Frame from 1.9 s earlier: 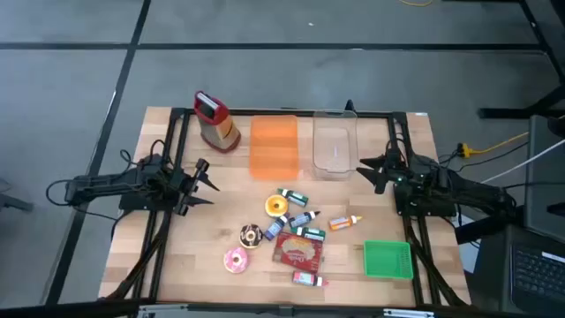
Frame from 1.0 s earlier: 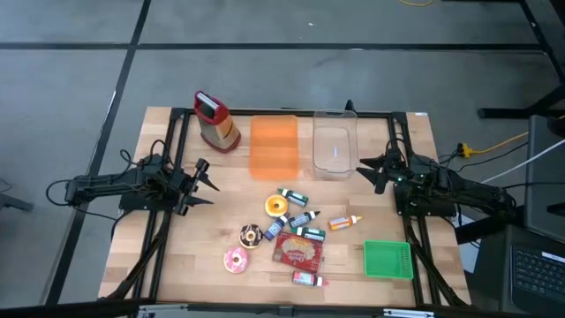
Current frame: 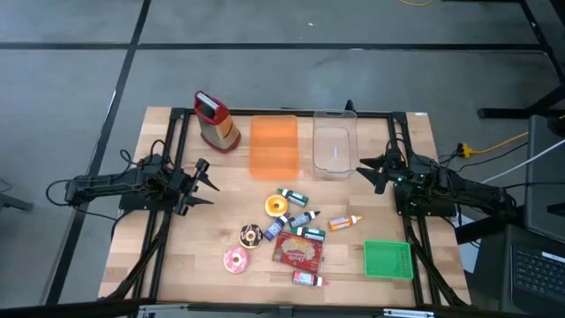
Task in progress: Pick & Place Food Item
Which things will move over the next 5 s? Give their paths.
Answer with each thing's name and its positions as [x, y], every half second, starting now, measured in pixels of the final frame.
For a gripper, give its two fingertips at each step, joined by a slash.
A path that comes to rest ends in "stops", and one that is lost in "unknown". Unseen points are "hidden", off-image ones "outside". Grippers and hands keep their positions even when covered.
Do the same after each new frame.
robot's left gripper: [219, 191]/[214, 203] [219, 191]/[214, 203] [219, 191]/[214, 203] [219, 191]/[214, 203] [208, 184]/[206, 197] [207, 174]/[202, 187] [206, 179]/[200, 192] [216, 175]/[211, 187] [231, 169]/[230, 180] [240, 166]/[240, 177] [248, 168]/[247, 180]
robot's right gripper: [357, 169]/[360, 161] [357, 166]/[362, 156] [357, 165]/[362, 153] [359, 161]/[363, 149] [363, 166]/[363, 153] [363, 163]/[364, 150] [363, 163]/[364, 150] [362, 162]/[363, 150] [351, 170]/[352, 159] [341, 176]/[341, 163] [337, 184]/[336, 172]

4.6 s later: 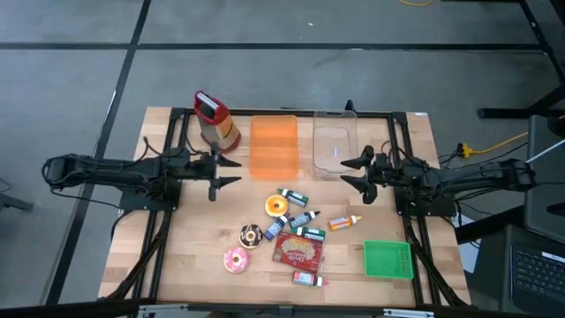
chocolate sprinkled donut: [251, 236] [251, 236] [251, 236] [251, 236] [251, 236] [251, 236] [251, 236] [251, 236] [251, 236] [251, 237] [260, 225]
robot's left gripper: [243, 167]/[242, 178] [248, 167]/[247, 179] [248, 172]/[247, 184] [248, 182]/[246, 194] [251, 208]/[248, 219] [258, 223]/[254, 234] [252, 220]/[248, 230] [252, 225]/[249, 235] [252, 220]/[250, 231] [253, 225]/[251, 233] [264, 224]/[264, 225]
robot's right gripper: [340, 176]/[340, 163] [336, 188]/[334, 176] [322, 200]/[320, 186] [295, 206]/[295, 190] [291, 200]/[291, 183] stops

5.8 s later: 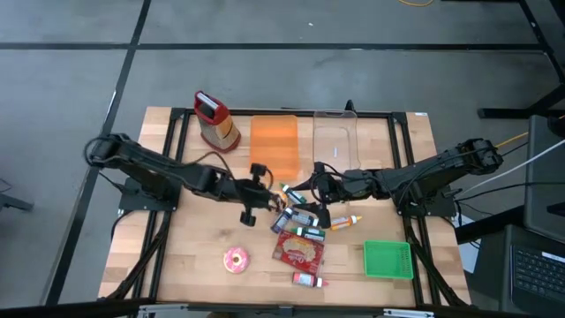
chocolate sprinkled donut: [277, 202] [283, 189] [282, 193] [285, 192] [287, 191] [292, 200] [297, 212] [320, 222] [360, 238] [392, 256] [396, 260]
robot's left gripper: [274, 194]/[274, 195] [283, 182]/[283, 182] [280, 187]/[280, 188] [282, 185]/[282, 186] [285, 185]/[285, 186] [284, 186]/[283, 191] [277, 180]/[277, 191] [278, 180]/[277, 190] [280, 177]/[279, 188] stops
robot's right gripper: [293, 206]/[292, 190] [292, 203]/[292, 188] [291, 199]/[292, 184] [291, 200]/[292, 185] [291, 197]/[292, 183] [291, 192]/[292, 190] [298, 205]/[298, 204] [324, 227]/[324, 227] [364, 240]/[364, 240] [390, 256]/[391, 255] [392, 256]/[394, 255]

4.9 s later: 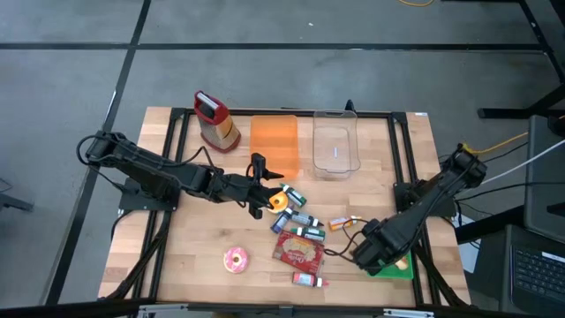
chocolate sprinkled donut: [398, 260] [385, 263] [380, 263] stops
yellow donut: [276, 202] [276, 202] [276, 202] [276, 202] [276, 202] [276, 202] [276, 202] [275, 202] [285, 206] [312, 217] [338, 229]
robot's left gripper: [284, 176]/[283, 188] [284, 177]/[283, 189] [283, 177]/[282, 189] [280, 184]/[279, 196] [262, 180]/[262, 192] [240, 168]/[242, 178] stops
robot's right gripper: [393, 257]/[395, 255] [387, 257]/[396, 251] [374, 250]/[384, 242] [316, 224]/[323, 212] [295, 212]/[299, 199] [273, 207]/[276, 196] [272, 213]/[274, 203] [271, 208]/[273, 201] [270, 205]/[270, 205] [281, 202]/[281, 202] [334, 224]/[334, 224]

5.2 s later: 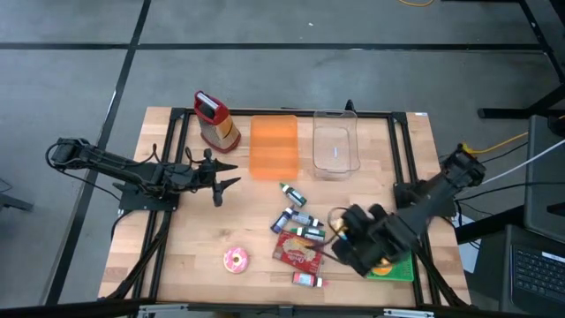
yellow donut: [349, 233] [374, 246] [378, 253] [380, 257] hidden [379, 260] hidden [379, 260] stops
robot's left gripper: [238, 167]/[241, 178] [239, 166]/[241, 176] [239, 165]/[241, 175] [239, 165]/[241, 175] [239, 166]/[241, 176] [239, 167]/[242, 177] [241, 172]/[242, 183] [238, 197]/[237, 207] [231, 219]/[229, 228] stops
robot's right gripper: [347, 230]/[347, 230] [369, 247]/[369, 247] [374, 254]/[374, 254] [379, 262]/[379, 262] [373, 263]/[377, 260] [373, 253]/[382, 249] [348, 227]/[357, 222] [316, 216]/[323, 208] [273, 224]/[277, 215] [249, 244]/[253, 237] [241, 256]/[246, 249]

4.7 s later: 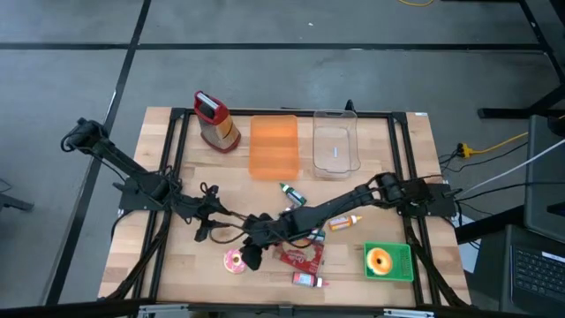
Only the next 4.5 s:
pink donut: [236, 260] [236, 260] [236, 250] [250, 240] [319, 228] [351, 239] [365, 249] [377, 256] [383, 259] [384, 261]
robot's right gripper: [240, 250]/[243, 243] [242, 256]/[246, 249] [243, 252]/[243, 252] [254, 229]/[254, 229] [331, 222]/[331, 221] [362, 246]/[362, 246] [383, 256]/[383, 256] [386, 258]/[386, 257] [391, 259]/[392, 259] [395, 263]/[395, 263]

